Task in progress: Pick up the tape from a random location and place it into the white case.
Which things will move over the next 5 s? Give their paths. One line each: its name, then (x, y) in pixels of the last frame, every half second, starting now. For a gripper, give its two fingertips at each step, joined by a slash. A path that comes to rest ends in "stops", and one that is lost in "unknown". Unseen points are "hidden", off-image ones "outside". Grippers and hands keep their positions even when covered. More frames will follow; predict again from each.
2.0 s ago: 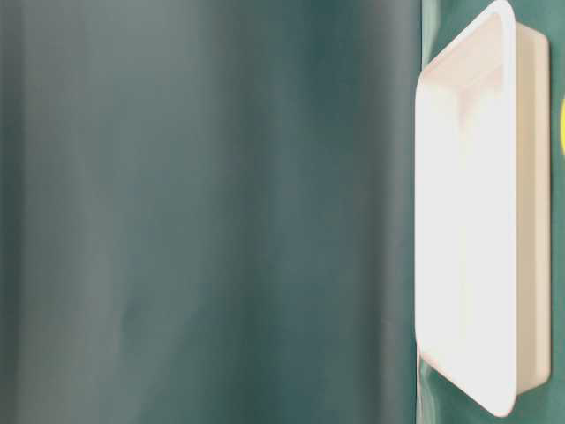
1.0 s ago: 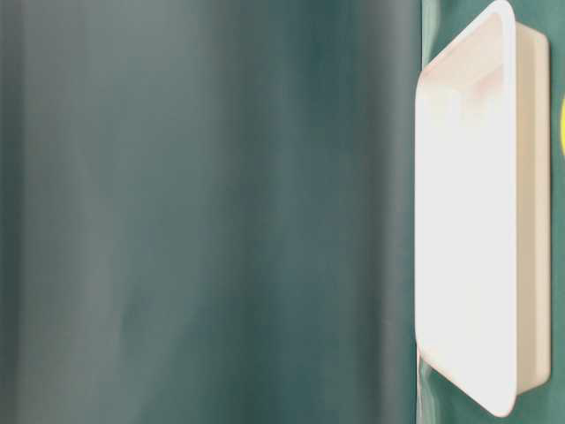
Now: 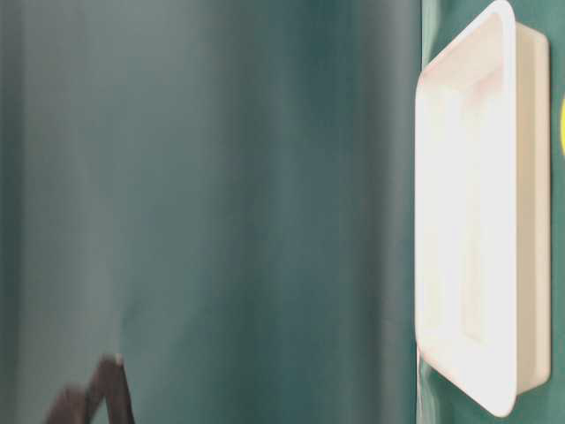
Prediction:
left gripper: (76, 388)/(115, 357) (62, 190)/(102, 193) (63, 109)/(103, 127) (176, 86)/(195, 111) (273, 85)/(271, 111) (298, 90)/(289, 114) (305, 90)/(296, 113) (449, 93)/(429, 113) (563, 85)/(543, 108) outside outside

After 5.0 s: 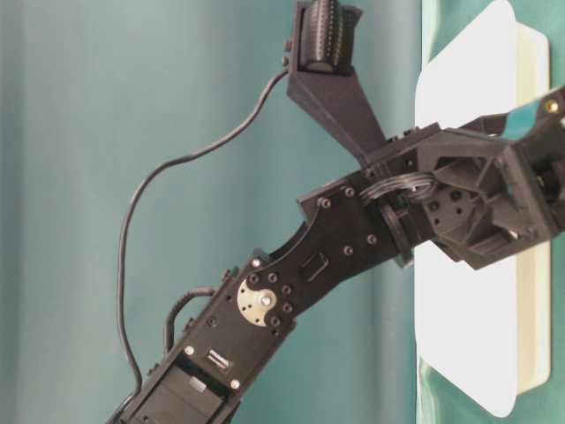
yellow tape roll: hidden hidden hidden hidden (447, 129) (322, 129) (180, 144) (140, 155) (143, 157) (174, 179) (206, 208)
left gripper: outside outside outside outside (489, 113)/(468, 129) (349, 113)/(339, 128) (191, 131)/(193, 144) (143, 144)/(150, 156) (147, 145)/(153, 158) (181, 165)/(184, 175) (216, 191)/(216, 199)

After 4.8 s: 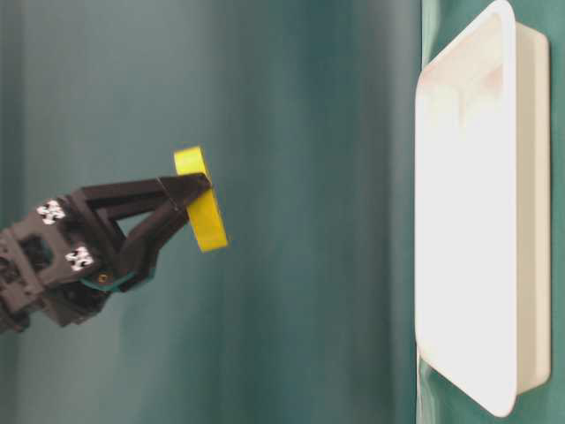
yellow tape roll: (201, 200) (211, 217) (244, 230) (351, 236) (444, 237) (461, 237) (477, 238) stops
left gripper: (211, 183)/(212, 192) (221, 200)/(221, 209) (256, 214)/(254, 222) (370, 219)/(362, 227) (453, 219)/(440, 226) (438, 215)/(424, 224) (422, 212)/(407, 222) (334, 216)/(324, 229) (235, 221)/(231, 237) (195, 263)/(192, 279) (165, 313)/(164, 326)

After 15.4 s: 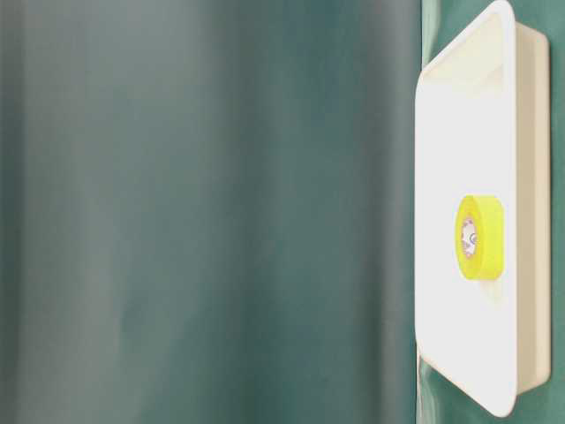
blue tape roll: hidden hidden hidden hidden hidden hidden hidden (296, 30) (294, 39) (293, 49) (294, 51)
right gripper: outside outside outside outside outside outside outside (292, 31)/(291, 37) (292, 41)/(290, 46) (292, 52)/(290, 55) (294, 54)/(291, 57)

